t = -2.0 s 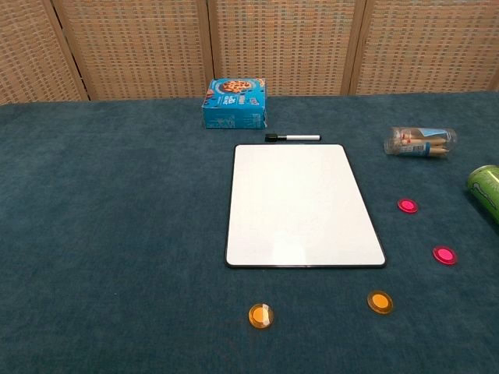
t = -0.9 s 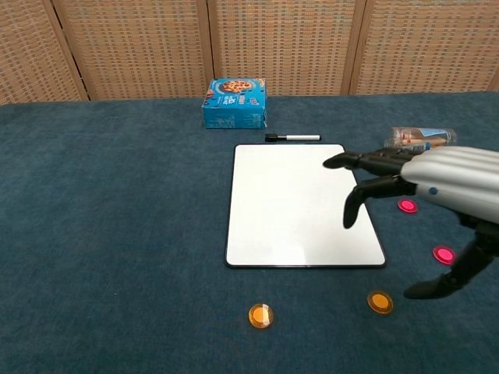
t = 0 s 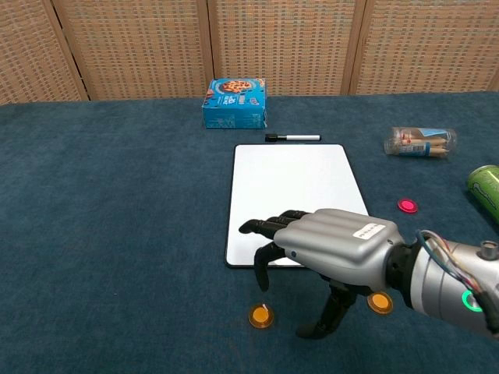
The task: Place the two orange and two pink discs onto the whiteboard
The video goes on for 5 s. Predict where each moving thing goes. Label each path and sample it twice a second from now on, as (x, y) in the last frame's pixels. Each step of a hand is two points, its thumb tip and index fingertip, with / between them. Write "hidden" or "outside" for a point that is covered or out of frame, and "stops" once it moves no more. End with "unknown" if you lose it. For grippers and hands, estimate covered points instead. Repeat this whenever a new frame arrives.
orange disc: (261, 316) (261, 316) (261, 316) (261, 316) (261, 316) (263, 319) (252, 298) (245, 259) (252, 230) stops
silver robot hand with black fingers: (297, 333)/(264, 289) (271, 345)/(239, 302) (280, 334)/(252, 295) (277, 337)/(249, 298) (278, 337)/(254, 300) (272, 334)/(257, 307) (259, 312)/(248, 287) (253, 269)/(244, 233) (264, 233)/(254, 170) (301, 250)/(270, 205) (352, 302)/(322, 262)

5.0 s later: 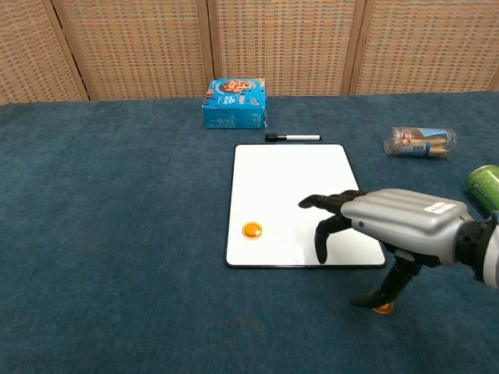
orange disc: (380, 302) (380, 302) (380, 302) (380, 302) (380, 301) (375, 291) (346, 244) (325, 231) (320, 230) stops
silver robot hand with black fingers: (352, 302)/(322, 262) (367, 313)/(341, 278) (380, 318)/(353, 286) (388, 320)/(363, 289) (390, 319)/(369, 291) (379, 306)/(365, 282) (348, 258)/(338, 236) (330, 239)/(309, 201) (359, 242)/(335, 200) (416, 255)/(397, 225) (437, 262)/(421, 236)

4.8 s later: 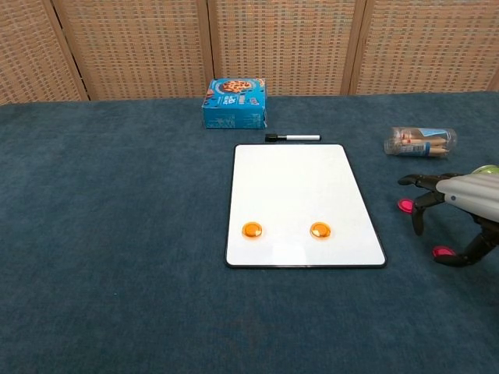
pink disc: (444, 255) (444, 255) (444, 255) (445, 255) (435, 245) (386, 215) (311, 186) (281, 196) (281, 206) stops
silver robot hand with black fingers: (435, 259)/(419, 234) (440, 265)/(424, 240) (444, 270)/(428, 246) (443, 269)/(430, 247) (432, 257)/(423, 239) (383, 227)/(375, 210) (307, 197)/(302, 183) (278, 205)/(271, 183) (301, 202)/(278, 155) (377, 197)/(366, 171) (400, 206)/(390, 185)

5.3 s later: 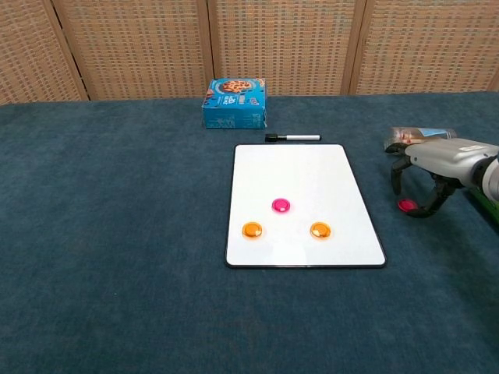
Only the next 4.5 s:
pink disc: (407, 206) (407, 206) (406, 206) (403, 207) (390, 202) (353, 191) (335, 196) (338, 198) stops
silver robot hand with black fingers: (407, 213)/(398, 193) (413, 216)/(405, 197) (410, 217)/(404, 198) (406, 216)/(401, 198) (393, 212)/(387, 194) (355, 202)/(351, 184) (337, 206)/(334, 189) (340, 208)/(335, 190) (370, 199)/(357, 171) (444, 175)/(419, 125)

